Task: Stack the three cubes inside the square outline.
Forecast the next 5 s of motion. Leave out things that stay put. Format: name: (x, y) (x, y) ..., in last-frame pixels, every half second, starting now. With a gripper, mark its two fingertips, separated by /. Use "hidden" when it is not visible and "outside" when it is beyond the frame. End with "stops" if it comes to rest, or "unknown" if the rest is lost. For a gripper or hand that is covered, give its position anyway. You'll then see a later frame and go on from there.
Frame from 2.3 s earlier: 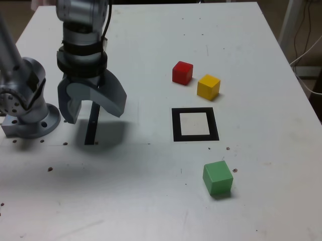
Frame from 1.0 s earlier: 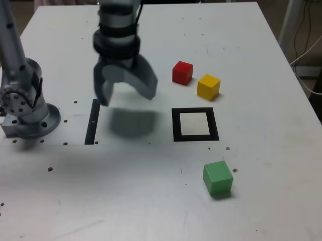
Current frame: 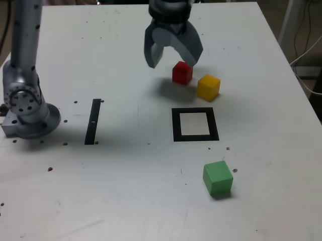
red cube: (183, 73) (182, 73) (182, 73) (182, 73) (177, 72) (176, 72) (180, 94) (188, 113) (191, 119) stops
gripper: (195, 77)/(158, 64) (198, 79)/(165, 64) (194, 85)/(168, 72) (184, 80)/(173, 75) (183, 79)/(172, 75) (184, 74)/(171, 71) (188, 103)/(173, 101) (197, 119)/(182, 117) (218, 127)/(180, 122) (220, 119)/(177, 114) (212, 89)/(169, 81)

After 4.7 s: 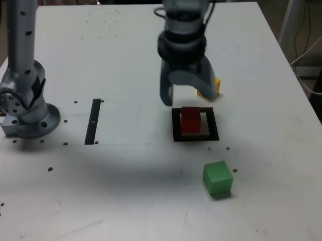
yellow cube: (208, 87) (208, 87) (208, 87) (208, 87) (208, 87) (207, 87) (198, 83) (191, 83) (187, 97) (188, 108) (188, 108)
gripper: (216, 101)/(173, 98) (219, 88)/(178, 76) (226, 92)/(191, 75) (225, 101)/(200, 86) (212, 94)/(202, 89) (212, 95)/(202, 89) (205, 78)/(192, 75) (197, 89)/(183, 88) (193, 107)/(179, 104) (221, 118)/(177, 107) (221, 112)/(175, 102)

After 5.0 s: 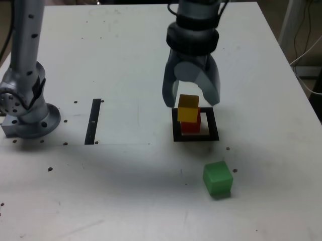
green cube: (218, 178) (218, 178) (218, 178) (218, 178) (218, 178) (218, 178) (217, 177) (214, 176) (211, 169) (209, 138) (203, 90)
gripper: (221, 112)/(175, 102) (234, 92)/(184, 85) (251, 140)/(199, 119) (243, 176)/(198, 143) (235, 189)/(203, 146) (231, 199)/(202, 156) (227, 204)/(205, 170) (215, 184)/(204, 168) (217, 183)/(206, 168) (218, 142)/(205, 128) (211, 96)/(194, 90)

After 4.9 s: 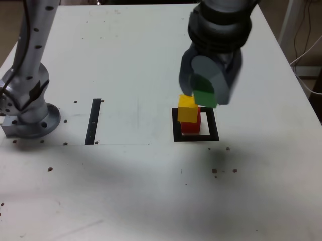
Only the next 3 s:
green cube: (205, 91) (193, 85) (187, 86) (191, 93) stops
gripper: (218, 99)/(201, 91) (194, 88)/(176, 84) (194, 93)/(177, 89) (224, 104)/(179, 91) (221, 98)/(175, 86) (188, 69)/(140, 62) (135, 85)/(88, 79)

